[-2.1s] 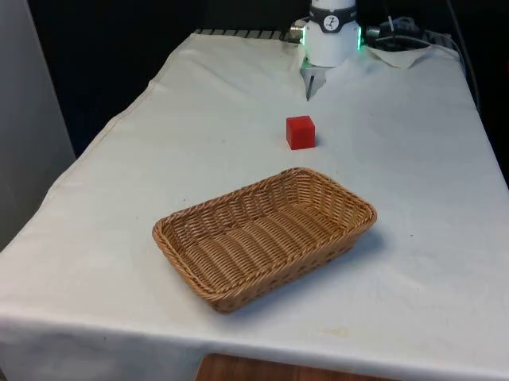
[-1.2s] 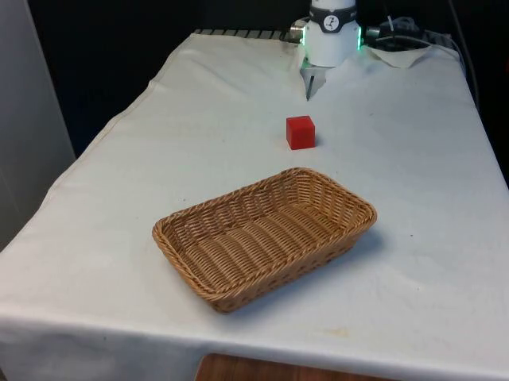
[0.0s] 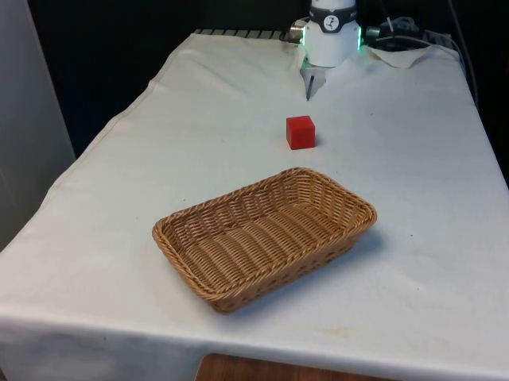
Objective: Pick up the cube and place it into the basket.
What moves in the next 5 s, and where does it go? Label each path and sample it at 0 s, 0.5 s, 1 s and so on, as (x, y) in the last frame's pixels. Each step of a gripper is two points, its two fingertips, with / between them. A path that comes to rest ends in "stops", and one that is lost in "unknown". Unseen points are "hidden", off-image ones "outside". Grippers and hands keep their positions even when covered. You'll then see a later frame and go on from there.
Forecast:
black two-finger gripper: outside outside outside outside outside outside outside outside (273, 17)/(325, 10) (276, 31)/(328, 25) (278, 46)/(328, 40)

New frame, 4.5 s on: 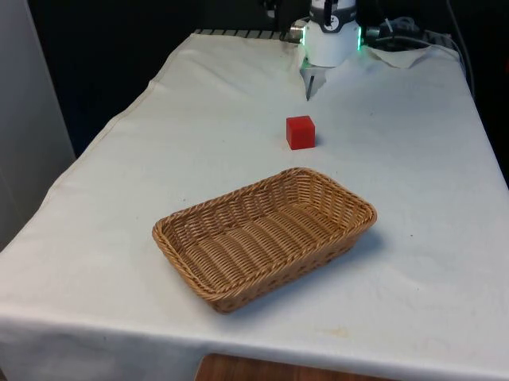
black two-finger gripper: (276, 31)/(328, 25) (278, 46)/(328, 40) (279, 60)/(328, 55) (280, 76)/(328, 71) (280, 89)/(328, 83) (280, 99)/(327, 94) (281, 109)/(327, 104) (283, 117)/(328, 112) (282, 122)/(327, 118) (282, 126)/(326, 122) (280, 133)/(324, 130)

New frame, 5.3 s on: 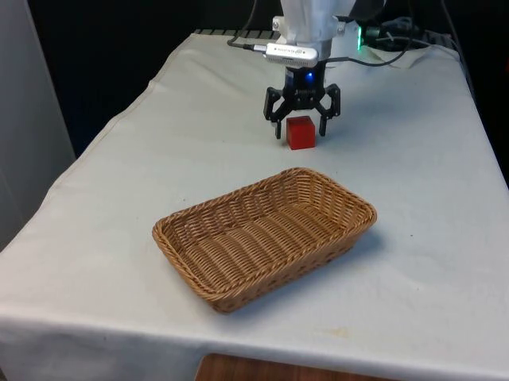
red cube: (301, 133) (301, 133) (301, 133) (301, 133) (303, 122) (305, 111) (306, 101) (308, 89) (310, 72) (311, 53) (312, 35)
black two-finger gripper: (278, 138)/(322, 135) (278, 139)/(322, 136) (279, 141)/(321, 138) (287, 144)/(314, 142) (288, 134)/(316, 131) (290, 123)/(318, 121) (291, 113)/(320, 110) (292, 101)/(322, 99) (294, 85)/(324, 82) (294, 67)/(326, 63) (295, 50)/(328, 46)

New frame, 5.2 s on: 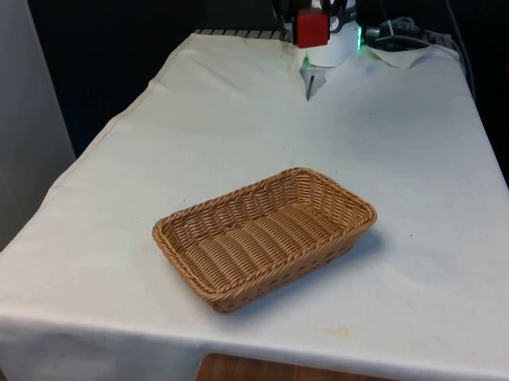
red cube: (313, 29) (313, 26) (314, 28) (317, 36) (320, 45) (321, 59) (320, 70) (315, 89) (307, 114) (298, 139) (285, 164)
black two-finger gripper: (295, 44)/(328, 40) (295, 41)/(329, 37) (296, 44)/(331, 41) (297, 52)/(334, 49) (300, 60)/(338, 60) (301, 74)/(340, 74) (299, 85)/(338, 86) (294, 105)/(334, 105) (287, 130)/(328, 130) (278, 155)/(319, 155) (266, 180)/(306, 179)

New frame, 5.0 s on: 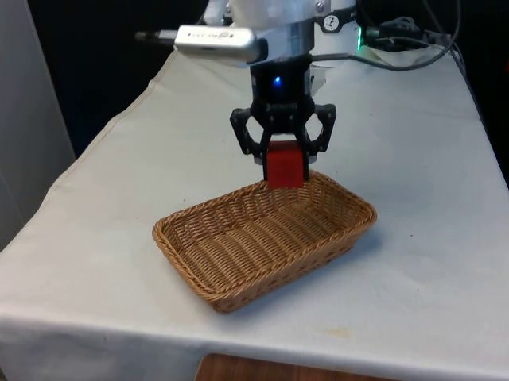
red cube: (285, 164) (274, 186) (265, 206) (263, 217) (262, 224) (261, 232) stops
black two-finger gripper: (266, 180)/(306, 179) (255, 202)/(295, 201) (248, 221)/(286, 221) (242, 229)/(286, 230) (236, 232)/(289, 233) (231, 235)/(293, 236) (230, 216)/(295, 217) (229, 197)/(297, 197) (231, 180)/(300, 180) (235, 164)/(303, 163) (239, 148)/(307, 147)

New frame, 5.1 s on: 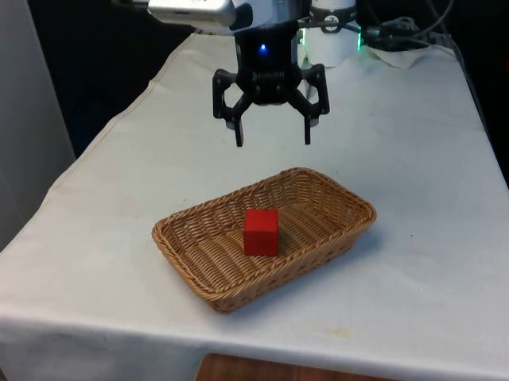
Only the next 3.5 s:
black two-finger gripper: (239, 145)/(308, 144) (245, 127)/(312, 123) (257, 110)/(323, 104) (272, 95)/(337, 87) (284, 81)/(347, 71) (286, 72)/(348, 63) (283, 66)/(344, 60) (282, 63)/(342, 58)

